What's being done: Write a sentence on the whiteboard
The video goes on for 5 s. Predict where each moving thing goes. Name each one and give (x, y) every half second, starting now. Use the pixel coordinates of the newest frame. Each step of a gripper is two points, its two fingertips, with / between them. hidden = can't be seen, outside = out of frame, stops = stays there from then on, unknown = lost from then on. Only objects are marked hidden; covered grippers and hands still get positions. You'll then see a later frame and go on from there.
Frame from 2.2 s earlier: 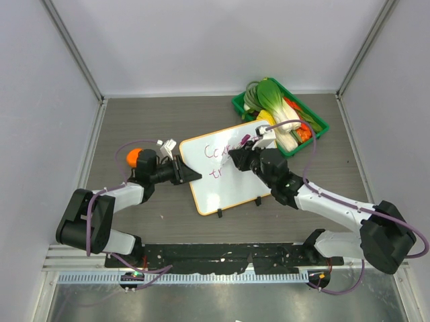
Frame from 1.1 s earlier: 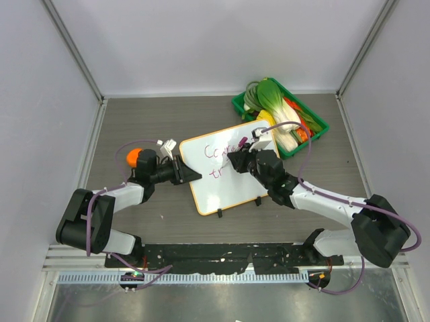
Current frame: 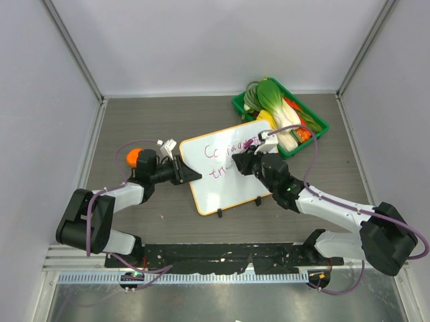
white marker with magenta cap: (239, 154) (238, 152) (238, 156) (240, 162) (239, 165) (251, 154) (256, 150) (254, 152) (255, 153) (253, 153) (251, 155)
robot's right gripper: (235, 155)/(236, 155) (234, 153)/(236, 152) (234, 157)/(236, 157) (236, 164)/(237, 164) (232, 168)/(234, 167) (247, 152)/(249, 152) (249, 152)/(251, 151) (249, 155)/(251, 154) (250, 153)/(252, 153) (249, 153)/(251, 153) (247, 155)/(249, 155)

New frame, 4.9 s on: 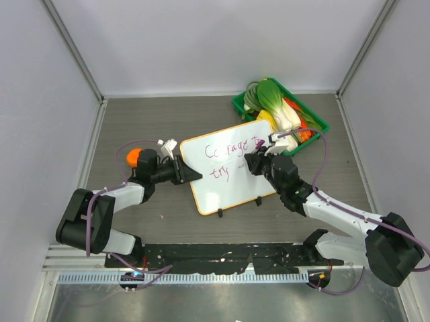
robot's right gripper: (247, 155)/(249, 155) (249, 157)/(251, 157) (250, 152)/(251, 152) (251, 155)/(253, 155) (252, 155)/(254, 154) (253, 150)/(255, 150) (253, 151)/(255, 151) (252, 154)/(254, 154) (253, 154)/(255, 154) (253, 150)/(255, 150) (256, 157)/(258, 157)

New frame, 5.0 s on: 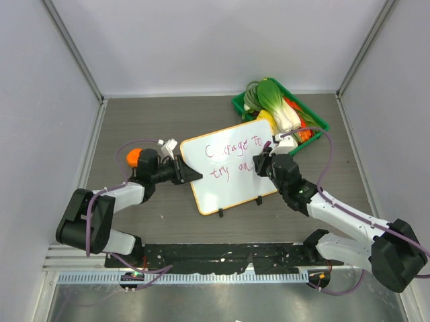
white marker with magenta cap: (259, 156) (260, 157) (264, 149) (265, 147) (264, 148) (263, 147) (262, 151) (263, 151) (264, 147) (264, 147) (265, 151)
robot's right gripper: (256, 157)/(258, 157) (254, 160)/(256, 160) (257, 151)/(259, 152) (260, 148)/(262, 149) (259, 149)/(261, 149) (258, 148)/(259, 148) (258, 153)/(260, 153) (259, 153)/(261, 153) (260, 148)/(261, 149) (260, 149)/(261, 149) (261, 152)/(263, 153)

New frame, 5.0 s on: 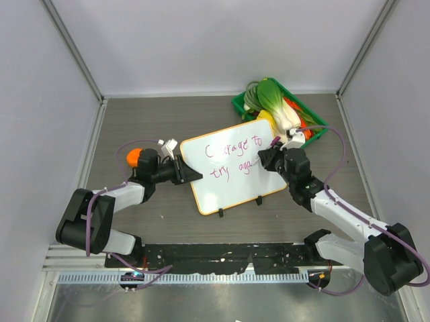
white marker with magenta cap: (265, 151) (266, 146) (266, 145) (266, 145) (267, 149) (268, 149) (267, 144) (266, 143) (269, 143) (269, 147) (270, 150)
robot's right gripper: (261, 152)/(263, 153) (261, 149)/(263, 149) (262, 146)/(263, 146) (262, 147)/(264, 147) (263, 151)/(265, 152) (263, 152)/(265, 152) (262, 146)/(264, 146) (262, 145)/(264, 145) (265, 144)/(267, 144) (265, 147)/(266, 148) (266, 152)/(268, 153)

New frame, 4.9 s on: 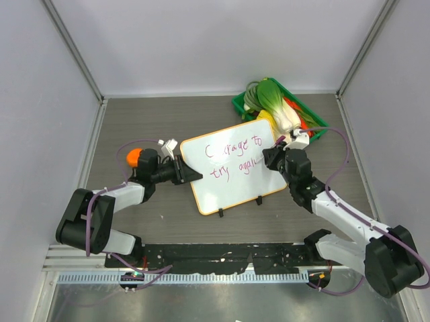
white marker with magenta cap: (270, 150) (270, 150) (270, 148) (270, 146) (272, 147) (273, 150) (276, 148) (277, 148) stops
robot's right gripper: (266, 151)/(268, 151) (266, 153)/(268, 154) (265, 149)/(267, 150) (267, 147)/(269, 148) (268, 149)/(270, 150) (268, 152)/(270, 152) (272, 148)/(274, 148) (273, 148)/(275, 148) (275, 148)/(277, 149) (271, 152)/(273, 153) (273, 152)/(274, 152)

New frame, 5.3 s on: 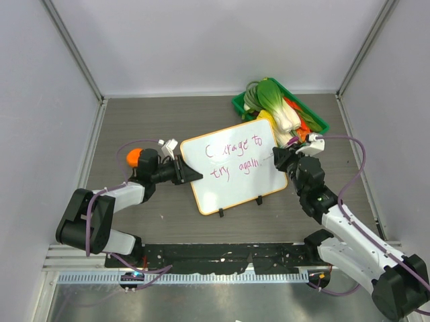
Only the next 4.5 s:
white marker with magenta cap: (280, 148) (279, 150) (280, 153) (279, 157) (275, 169) (274, 197) (273, 203) (271, 209) stops
robot's left gripper: (199, 177)/(201, 177) (199, 177)/(201, 176) (191, 178)/(202, 177) (184, 181)/(199, 180) (177, 176)/(193, 175) (167, 175)/(185, 173) (167, 174)/(184, 172) (166, 174)/(184, 172) (161, 173)/(181, 168) (153, 172)/(173, 165)
robot's right gripper: (276, 148)/(278, 149) (275, 150)/(277, 151) (275, 153)/(277, 153) (274, 156)/(276, 156) (271, 171)/(273, 172) (271, 196)/(273, 197) (272, 211)/(276, 212) (266, 200)/(282, 208) (266, 188)/(283, 195) (274, 152)/(294, 157)

